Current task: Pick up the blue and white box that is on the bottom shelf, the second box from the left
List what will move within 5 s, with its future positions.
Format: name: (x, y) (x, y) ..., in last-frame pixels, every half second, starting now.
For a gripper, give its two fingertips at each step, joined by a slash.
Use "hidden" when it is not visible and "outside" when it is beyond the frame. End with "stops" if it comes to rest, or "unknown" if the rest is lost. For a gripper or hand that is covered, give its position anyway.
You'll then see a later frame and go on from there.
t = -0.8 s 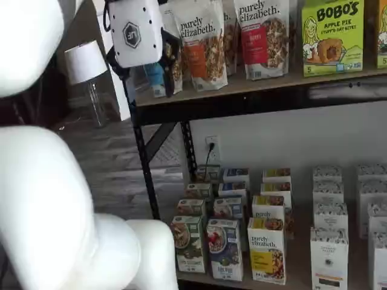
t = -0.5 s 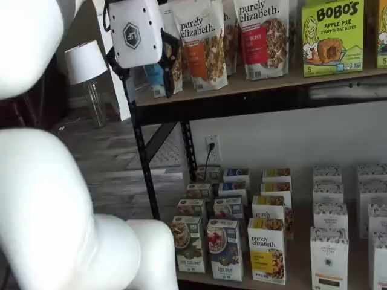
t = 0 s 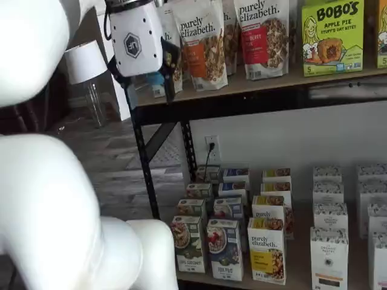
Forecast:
gripper: (135, 103)/(169, 99) (144, 124)/(176, 120) (155, 144)/(185, 140) (164, 158)/(192, 156) (170, 172)/(198, 171) (175, 185)/(201, 184) (176, 201)/(201, 201) (179, 212)/(202, 212) (184, 217)/(206, 217) (189, 219)/(211, 218) (198, 221)/(219, 221)

